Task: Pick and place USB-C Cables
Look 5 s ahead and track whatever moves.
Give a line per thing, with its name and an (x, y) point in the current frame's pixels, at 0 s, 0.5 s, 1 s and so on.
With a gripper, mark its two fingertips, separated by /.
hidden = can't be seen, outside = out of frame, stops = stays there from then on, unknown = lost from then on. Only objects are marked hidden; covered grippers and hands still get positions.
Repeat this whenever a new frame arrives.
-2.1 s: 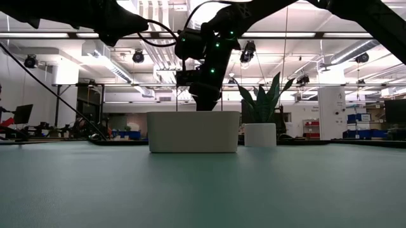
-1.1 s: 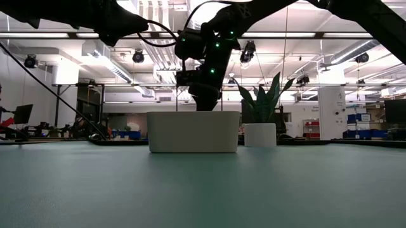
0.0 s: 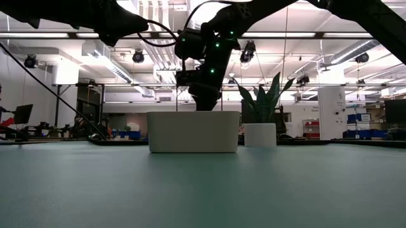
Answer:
robot's left gripper: (147, 25)/(147, 22) (147, 25)/(147, 22) (147, 25)/(147, 22) (147, 25)/(147, 22) (147, 25)/(146, 22) (147, 25)/(147, 22) (147, 25)/(147, 22) (147, 25)/(146, 22) (147, 27)/(147, 23) (148, 34)/(148, 30) (157, 66)/(157, 63)
robot's right gripper: (197, 126)/(198, 126) (198, 126)/(198, 126) (198, 127)/(198, 126) (197, 127)/(198, 126) (197, 127)/(198, 126) (197, 127)/(198, 126) (196, 122)/(197, 121) (196, 105)/(197, 104) (195, 89)/(195, 90) (198, 60)/(199, 61) (223, 30)/(223, 31)

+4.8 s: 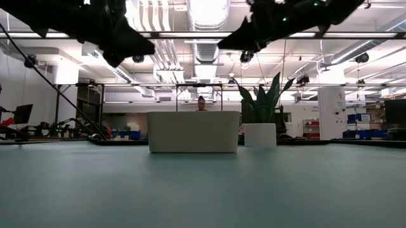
robot's left gripper: (154, 50)/(154, 47) (161, 61)/(162, 55) (37, 17)/(34, 1) outside outside outside outside outside outside outside outside
robot's right gripper: (216, 46)/(216, 47) (228, 23)/(228, 24) stops

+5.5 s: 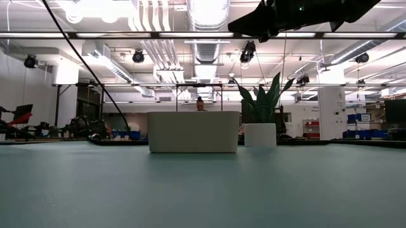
blue coiled USB-C cable: hidden (14, 99) (62, 24) (124, 27) (168, 34) (178, 41) (198, 43) (210, 38) (213, 32) (211, 40) (209, 48)
robot's left gripper: outside outside (76, 15)/(76, 15) (146, 5)/(146, 5) (170, 38)/(171, 38) (177, 47)/(177, 47) (198, 44)/(199, 44) (206, 44)/(207, 44) (211, 35)/(211, 35) (207, 45)/(207, 45) (220, 48)/(220, 48)
robot's right gripper: (228, 25)/(228, 26) (228, 25)/(228, 26) (228, 25)/(228, 26) (228, 25)/(228, 26) (242, 14)/(241, 15) (247, 11)/(247, 12) (257, 10)/(256, 11) (275, 6)/(274, 7) outside outside outside

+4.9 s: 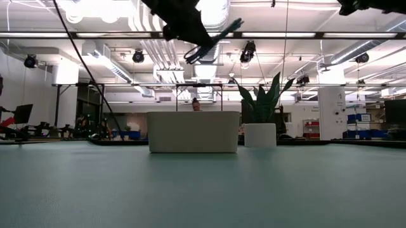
blue coiled USB-C cable: (211, 42) (201, 68) (194, 92) (198, 104) (198, 115) (197, 117) (197, 117) hidden hidden hidden hidden
robot's left gripper: (210, 45)/(210, 45) (208, 78)/(209, 78) (185, 93)/(185, 93) (192, 105)/(192, 105) (190, 118)/(189, 118) (190, 118)/(190, 118) (188, 124)/(188, 124) (188, 127)/(188, 127) (184, 136)/(184, 136) (190, 137)/(190, 137) (188, 139)/(188, 139)

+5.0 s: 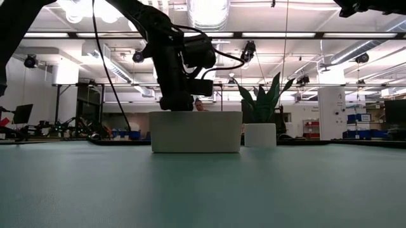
robot's left gripper: (188, 139)/(188, 139) (190, 130)/(190, 131) (190, 98)/(190, 97) (168, 74)/(168, 73) (131, 61)/(130, 58) (112, 40)/(111, 39) (95, 35)/(95, 35) (100, 44)/(100, 44) (102, 59)/(102, 59) (103, 61)/(103, 61) (103, 63)/(103, 63)
robot's right gripper: outside outside outside outside/(308, 1) (309, 1)/(308, 2) (309, 2)/(308, 3) (309, 2)/(308, 3) (309, 2)/(308, 4) (309, 4)/(307, 5) (312, 12)/(311, 13) (324, 17)/(322, 17)

